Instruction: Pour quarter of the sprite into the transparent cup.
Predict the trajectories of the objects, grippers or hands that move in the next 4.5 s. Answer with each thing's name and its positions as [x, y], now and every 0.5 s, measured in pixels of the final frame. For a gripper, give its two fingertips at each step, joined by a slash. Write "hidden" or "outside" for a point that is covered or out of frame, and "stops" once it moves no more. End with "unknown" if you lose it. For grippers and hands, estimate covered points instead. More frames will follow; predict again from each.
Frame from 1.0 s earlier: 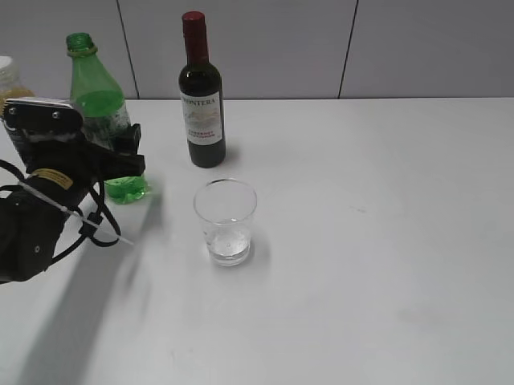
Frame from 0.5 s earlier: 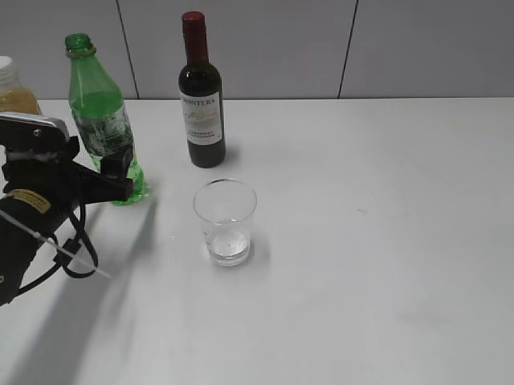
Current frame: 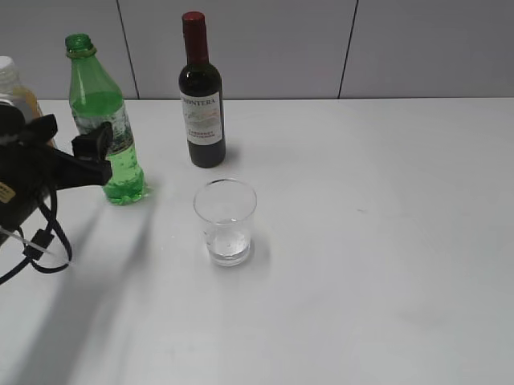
robot's left gripper: [53, 122]/[103, 130] [41, 145]/[89, 152] outside/[39, 141] outside outside outside outside stops

